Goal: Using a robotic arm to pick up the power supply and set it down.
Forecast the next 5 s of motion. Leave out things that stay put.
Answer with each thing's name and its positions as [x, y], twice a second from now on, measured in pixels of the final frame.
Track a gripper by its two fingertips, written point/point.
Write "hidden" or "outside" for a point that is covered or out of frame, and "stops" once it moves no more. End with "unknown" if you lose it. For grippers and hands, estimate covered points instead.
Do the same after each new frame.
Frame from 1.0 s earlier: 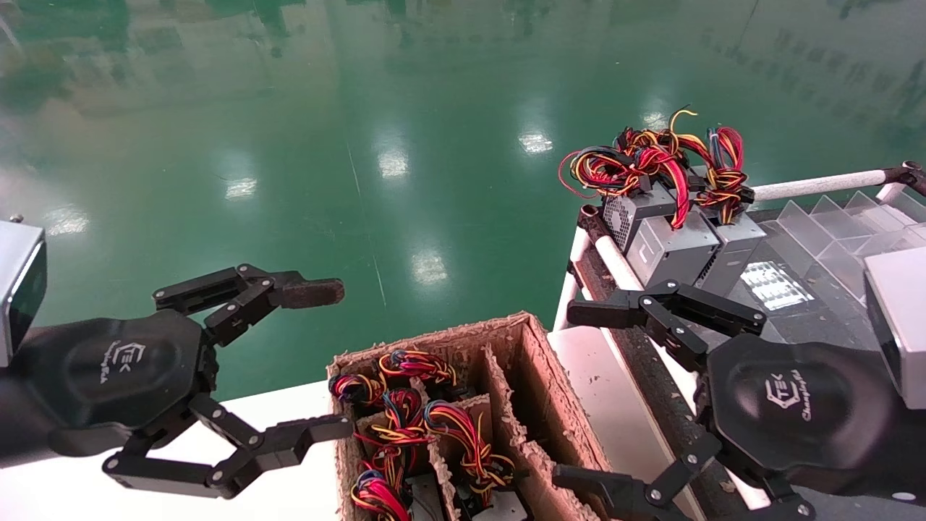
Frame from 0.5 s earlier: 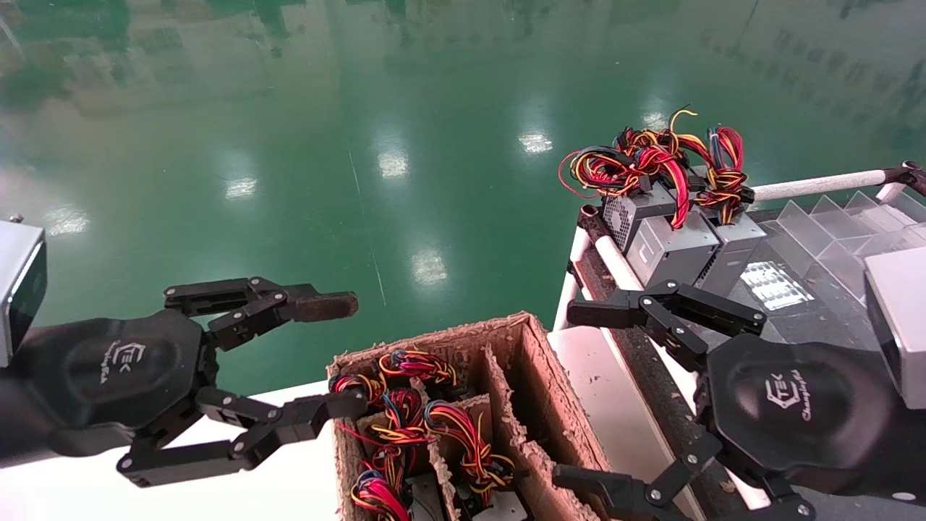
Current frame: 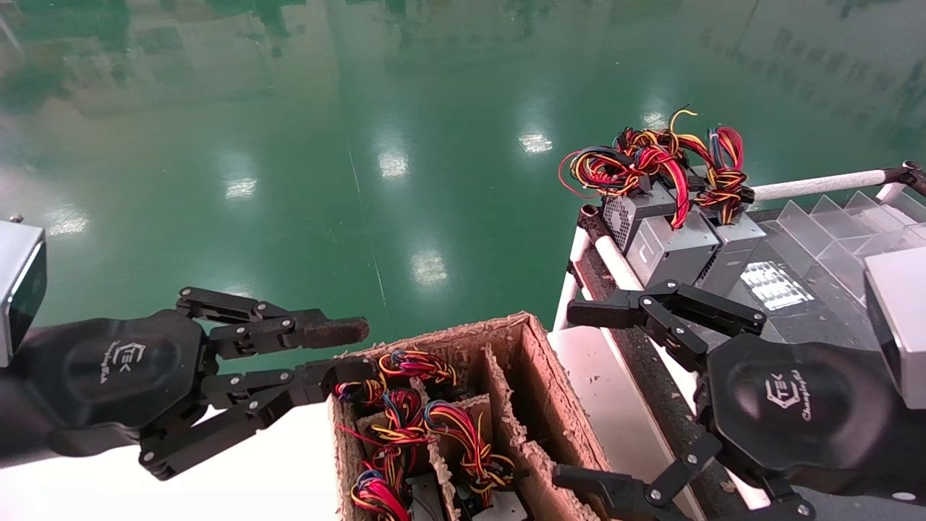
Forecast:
grey power supply with coloured cables: [488, 502] [488, 502] [488, 502] [488, 502] [488, 502] [488, 502] [488, 502] [488, 502] [488, 502] [483, 475] [512, 401]
robot's left gripper: [368, 372]/[366, 320] [371, 351]/[371, 339] [371, 349]/[371, 341] [370, 365]/[368, 326] [359, 399]/[357, 301] [345, 423]/[344, 286] stops
robot's right gripper: [558, 473]/[566, 342] [558, 473]/[566, 342] [558, 473]/[566, 342] [547, 454]/[561, 354] [478, 449]/[499, 378] [442, 453]/[462, 388] [442, 452]/[456, 407] [441, 437]/[447, 419] [440, 431]/[442, 425] [450, 406]/[453, 400] [517, 299]/[520, 293]

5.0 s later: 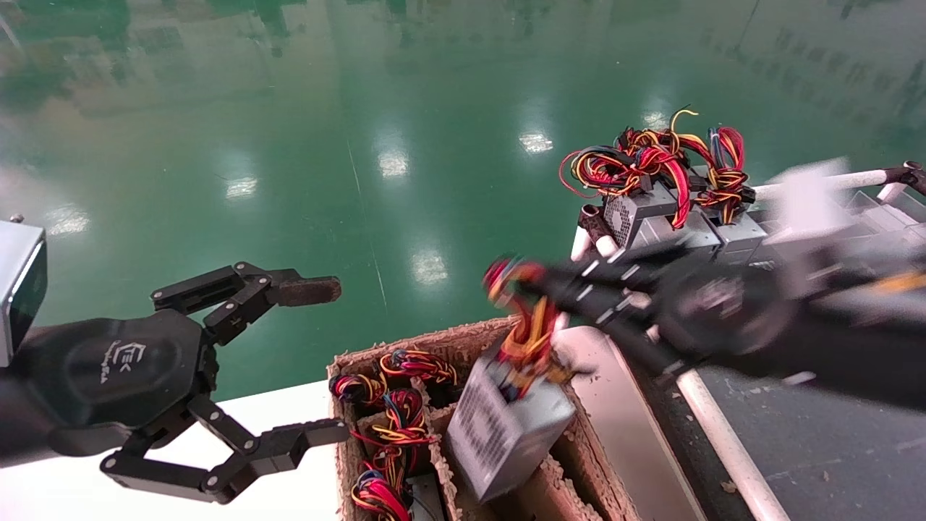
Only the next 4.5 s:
grey power supply with coloured cables: [512, 401] [653, 299] [758, 266] [785, 266] [798, 256] [783, 236] [767, 231] stops
robot's right gripper: [517, 299]/[520, 293] [692, 146]/[696, 140] [830, 153]/[835, 148] [864, 174]/[869, 170] [845, 151]/[850, 147] [804, 132]/[809, 128] [780, 128]/[785, 125] [778, 135]/[785, 130] [760, 142]/[781, 127] [731, 149]/[769, 115]

